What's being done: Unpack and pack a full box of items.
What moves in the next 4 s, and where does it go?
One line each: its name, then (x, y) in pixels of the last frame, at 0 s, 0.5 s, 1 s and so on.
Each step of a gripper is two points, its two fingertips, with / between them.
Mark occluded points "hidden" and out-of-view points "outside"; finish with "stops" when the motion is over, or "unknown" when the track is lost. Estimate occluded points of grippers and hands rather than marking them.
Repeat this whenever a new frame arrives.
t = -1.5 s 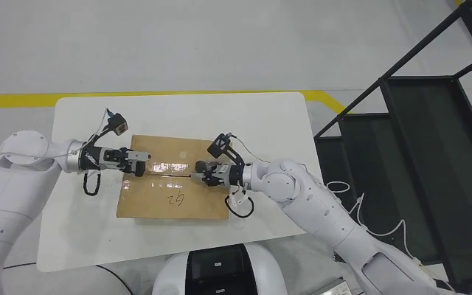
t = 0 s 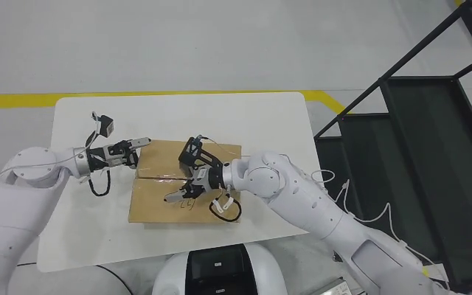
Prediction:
brown cardboard box: (187, 182) (191, 183) (194, 184) stops
robot's left gripper: (144, 158)/(149, 140) (142, 148)/(144, 128) (106, 141)/(95, 116) (104, 142)/(93, 119) (98, 143)/(86, 119) (97, 144)/(84, 120) (101, 145)/(89, 120) stops
robot's right gripper: (165, 203)/(182, 167) (169, 205)/(186, 171) (174, 209)/(192, 174) (165, 213)/(181, 178) (149, 205)/(165, 174) (137, 202)/(153, 173) (147, 192)/(163, 172) (169, 201)/(187, 185) (210, 193)/(223, 184)

